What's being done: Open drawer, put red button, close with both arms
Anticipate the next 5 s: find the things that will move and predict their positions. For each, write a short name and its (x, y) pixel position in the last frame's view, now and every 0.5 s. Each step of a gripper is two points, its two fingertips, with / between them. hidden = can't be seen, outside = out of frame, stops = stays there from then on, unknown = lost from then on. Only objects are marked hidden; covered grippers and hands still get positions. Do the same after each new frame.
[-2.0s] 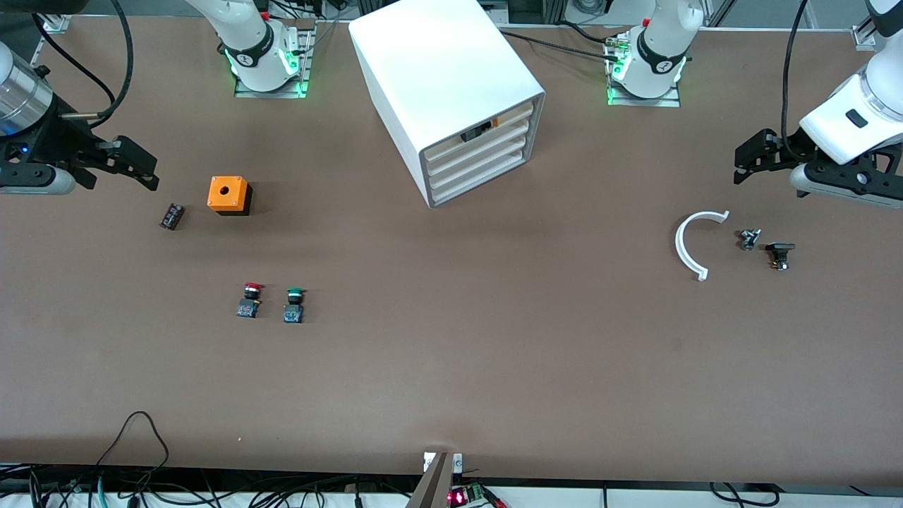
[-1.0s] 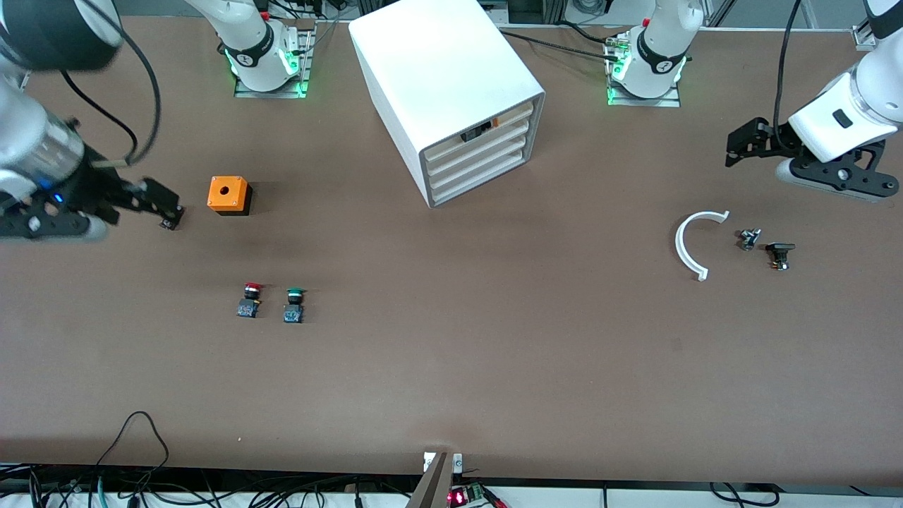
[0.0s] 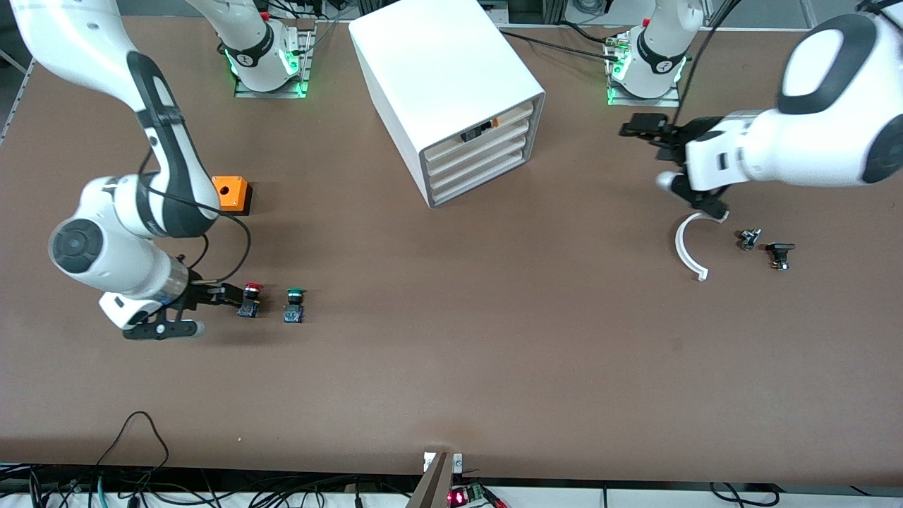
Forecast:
red push button: (250, 299) (250, 299) (250, 299) (250, 299) (250, 299) (269, 281) (288, 263) (308, 244) (403, 207) (472, 202) (509, 200)
white drawer: (461, 116) (461, 116) (461, 116) (461, 116) (461, 116) (474, 134) (488, 153) (501, 172) stops
robot's left gripper: (623, 131)/(657, 153) (558, 165)/(579, 191) (518, 155)/(528, 179) (502, 147)/(509, 166) (496, 139)/(500, 151) (495, 138)/(496, 142) (508, 155)/(509, 158) (541, 189)/(542, 192) (559, 195)/(562, 207) (597, 187)/(612, 207) (651, 195)/(686, 210)
robot's right gripper: (194, 306)/(236, 304) (217, 307)/(255, 305) (230, 308)/(261, 307) (239, 309)/(255, 308) (240, 312)/(255, 311) (233, 309)/(251, 308) (243, 283)/(263, 285) (293, 253)/(313, 259) (383, 213)/(401, 224) (455, 205)/(469, 218) (498, 198)/(508, 212)

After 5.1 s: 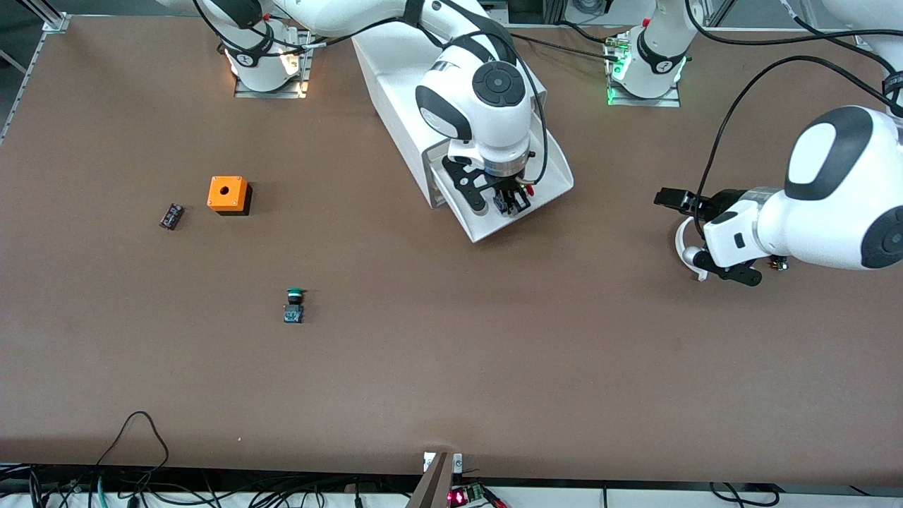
red push button: (516, 199) (523, 200) (522, 201) (522, 202) (522, 202) (522, 202) (522, 202) (502, 174) (486, 151) stops
white drawer: (501, 172) (501, 172) (501, 172) (501, 172) (501, 172) (501, 172) (501, 172) (481, 145) (465, 121) stops
robot's left gripper: (658, 199)/(698, 214) (693, 215)/(745, 230) (694, 220)/(747, 234) (666, 250)/(717, 249) (608, 263)/(651, 250) (555, 262)/(592, 248) (518, 239)/(554, 226) (491, 208)/(527, 196) (474, 185)/(510, 174) (468, 173)/(504, 162) (476, 176)/(512, 164)
robot's right gripper: (501, 197)/(511, 211) (509, 198)/(517, 212) (504, 191)/(521, 223) (469, 211)/(489, 248) (379, 218)/(415, 248) (289, 240)/(330, 264) (211, 246)/(257, 260) (155, 231)/(204, 236) (142, 228)/(193, 231) (121, 219)/(174, 221) (99, 202)/(155, 204)

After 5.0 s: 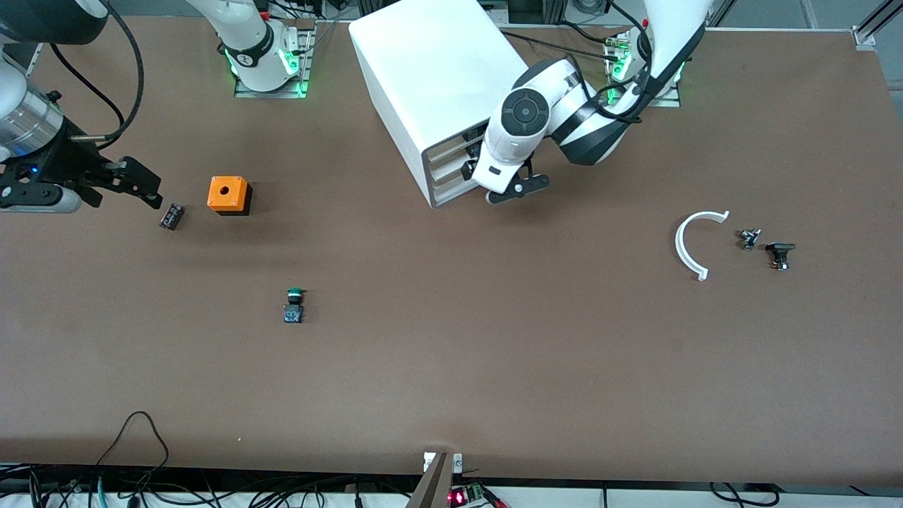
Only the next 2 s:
robot's left gripper: (475, 176)/(511, 164) (523, 203)/(564, 190) (614, 220)/(664, 223) (700, 205)/(757, 216) (728, 185)/(788, 194)

